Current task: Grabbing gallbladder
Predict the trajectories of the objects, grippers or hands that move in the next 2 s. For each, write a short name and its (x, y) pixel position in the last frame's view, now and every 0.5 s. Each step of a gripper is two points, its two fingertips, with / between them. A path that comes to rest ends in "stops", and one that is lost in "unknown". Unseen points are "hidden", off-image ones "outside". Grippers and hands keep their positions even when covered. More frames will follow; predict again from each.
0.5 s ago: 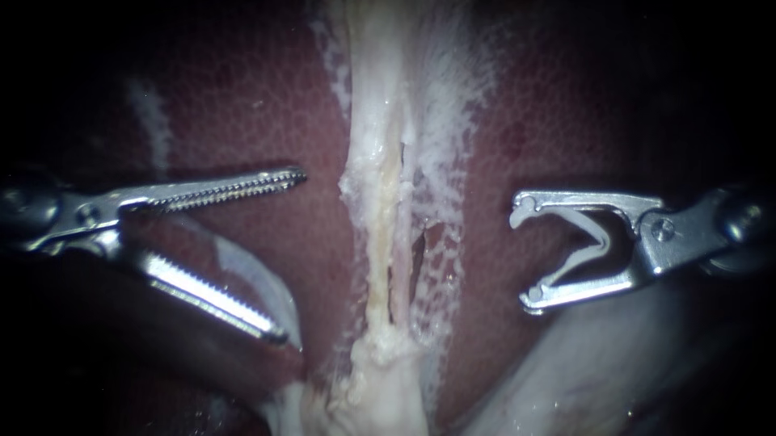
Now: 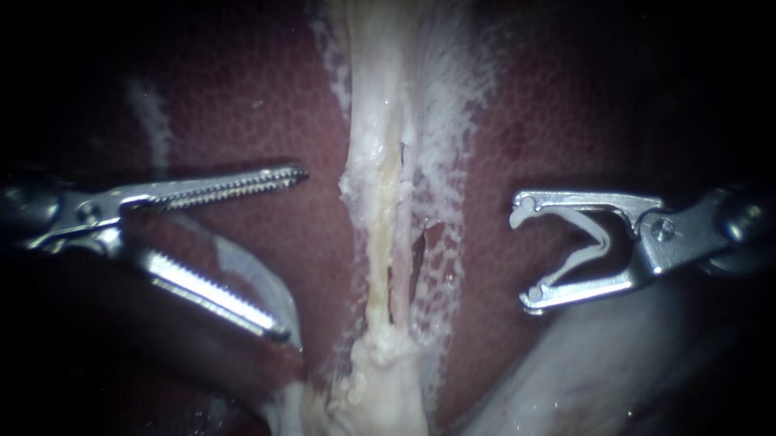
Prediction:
left gripper: (308, 173)/(289, 337) (342, 142)/(352, 291) (350, 139)/(365, 277) (366, 162)/(390, 272) (378, 190)/(391, 230)

